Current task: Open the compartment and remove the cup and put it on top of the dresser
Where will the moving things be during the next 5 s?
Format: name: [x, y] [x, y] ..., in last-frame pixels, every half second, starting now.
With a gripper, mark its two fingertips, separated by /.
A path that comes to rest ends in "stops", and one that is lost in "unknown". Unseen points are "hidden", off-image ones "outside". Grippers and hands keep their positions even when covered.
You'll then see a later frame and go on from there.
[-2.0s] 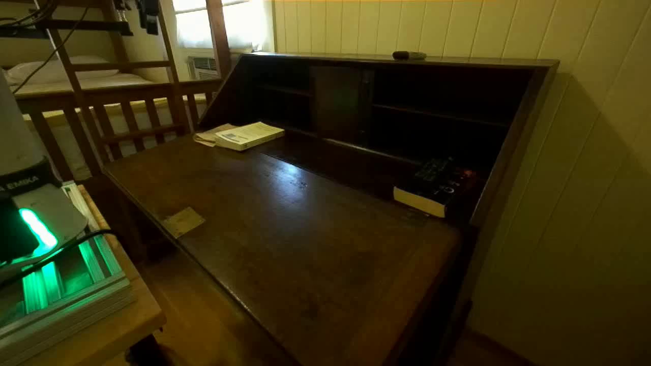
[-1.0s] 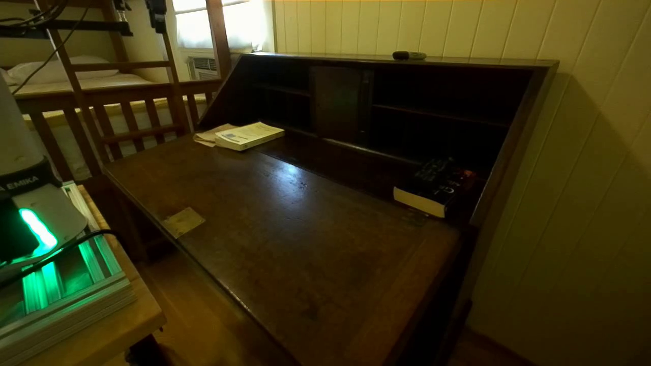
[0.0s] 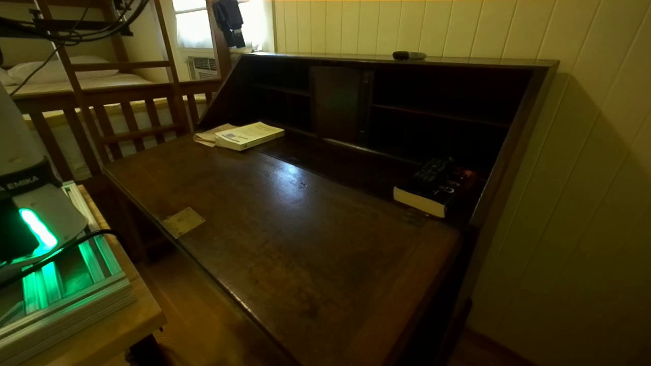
gripper: [242, 47]/[233, 47] [258, 53]/[249, 53] [268, 53]/[258, 52] [285, 64]/[274, 61] [299, 74]/[285, 74] [307, 74]/[294, 76] [310, 72]/[299, 76] [313, 74]/[303, 79] [317, 78]/[308, 83] [321, 79]/[313, 83] [323, 80]/[315, 84]

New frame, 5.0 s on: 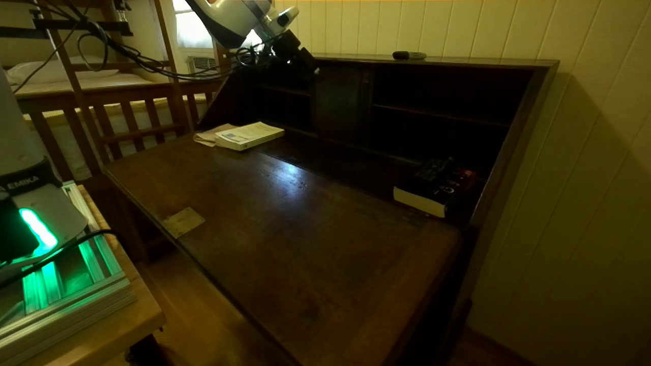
gripper: [323, 80]/[315, 84] [323, 80]/[315, 84] [324, 82]/[317, 86] [321, 83]/[316, 87] [315, 80]/[311, 87] [314, 78]/[309, 85] [309, 76]/[303, 85] [307, 74]/[300, 81] [311, 75]/[302, 79] [316, 81]/[308, 83] [318, 79]/[310, 83]

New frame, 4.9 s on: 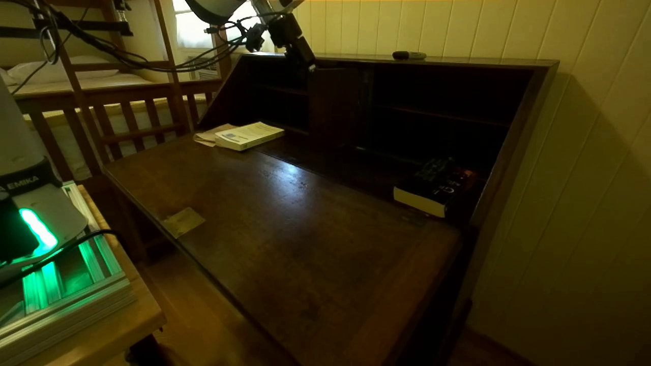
gripper: [317, 80]/[309, 83] [318, 75]/[312, 82] [316, 64]/[311, 76] [314, 65]/[308, 75] [320, 67]/[312, 73] [326, 73]/[318, 77] [329, 73]/[322, 79] [325, 69]/[320, 74] [300, 64]/[299, 63] [298, 72]/[301, 68] [310, 90]/[315, 82]

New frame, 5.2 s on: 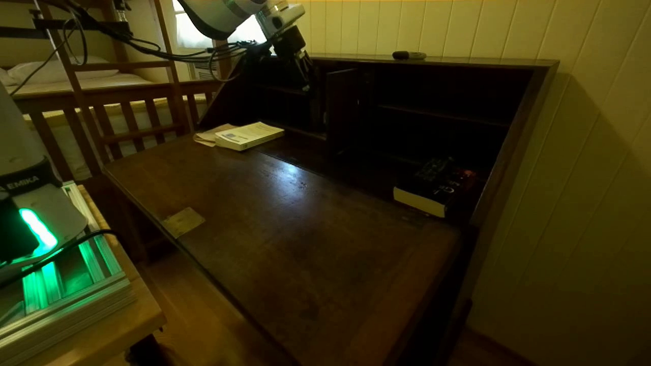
gripper: [314, 97]/[318, 88] [325, 98]/[329, 86] [328, 100]/[333, 87] [334, 104]/[335, 90] [340, 105]/[340, 91] [341, 109]/[340, 94] [339, 114]/[340, 97] [337, 119]/[340, 102] [340, 120]/[342, 107] [340, 119]/[341, 117] [332, 120]/[332, 120]

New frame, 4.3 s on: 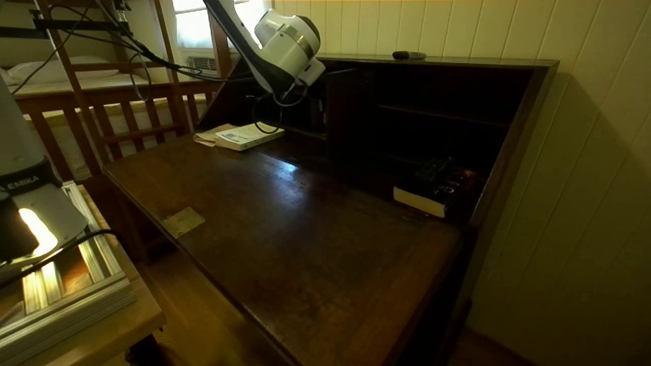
dotted paper cup: [333, 115] [328, 116] [323, 118] [314, 118] [298, 117] [293, 105] [297, 79] [302, 55] [311, 32] [320, 21] [332, 24]
gripper: [340, 120]/[342, 114] [336, 120]/[336, 119] [326, 122]/[326, 122] [307, 127]/[307, 127] [291, 126]/[291, 126] [292, 108]/[292, 108] [297, 80]/[297, 80] [304, 50]/[304, 50] [317, 27]/[316, 27] [327, 14]/[326, 14] [339, 19]/[339, 19]

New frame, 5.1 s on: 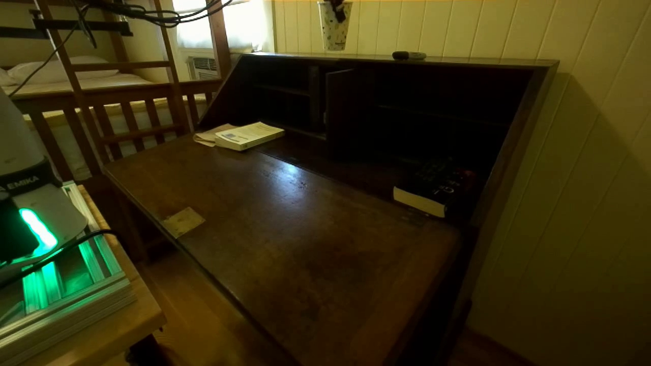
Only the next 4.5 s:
dotted paper cup: [335, 25] [344, 29] [353, 33] stops
gripper: [343, 20]/[343, 20] [352, 24]/[352, 24] [361, 28]/[361, 28] [366, 29]/[361, 29] [371, 20]/[357, 20] [370, 9]/[354, 9] outside outside outside outside/[289, 3]

